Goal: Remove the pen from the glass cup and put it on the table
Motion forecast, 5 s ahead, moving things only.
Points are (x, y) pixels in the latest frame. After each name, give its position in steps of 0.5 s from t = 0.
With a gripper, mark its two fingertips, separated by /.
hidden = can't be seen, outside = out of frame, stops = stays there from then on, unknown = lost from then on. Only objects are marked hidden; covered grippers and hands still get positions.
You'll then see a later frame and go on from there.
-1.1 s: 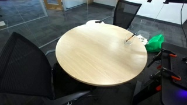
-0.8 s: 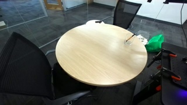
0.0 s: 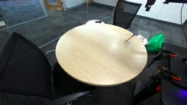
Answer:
orange and black pen: (131, 37) (131, 37) (131, 37) (131, 37) (131, 37) (131, 37) (131, 37) (130, 37) (130, 37) (131, 35) (132, 30)
gripper: (146, 7)/(147, 11) (139, 16)/(140, 21) (140, 22)/(141, 27) (139, 23)/(140, 29) (138, 26)/(140, 31) (136, 29)/(138, 34) (135, 31)/(136, 35) (135, 33)/(135, 34) (135, 33)/(135, 34) (136, 31)/(136, 32) (138, 24)/(138, 25)

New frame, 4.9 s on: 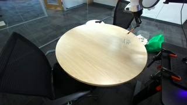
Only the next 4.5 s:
orange and black pen: (132, 30) (127, 32) (121, 35) (115, 37) (109, 45) (106, 51) (103, 57) stops
gripper: (138, 25)/(138, 26) (138, 20)/(138, 20) (130, 25)/(131, 26) (122, 34)/(122, 35) (115, 42)/(116, 43) (111, 50)/(112, 51) (110, 54)/(111, 55) (108, 52)/(110, 57) (109, 47)/(111, 55) (111, 46)/(113, 54)

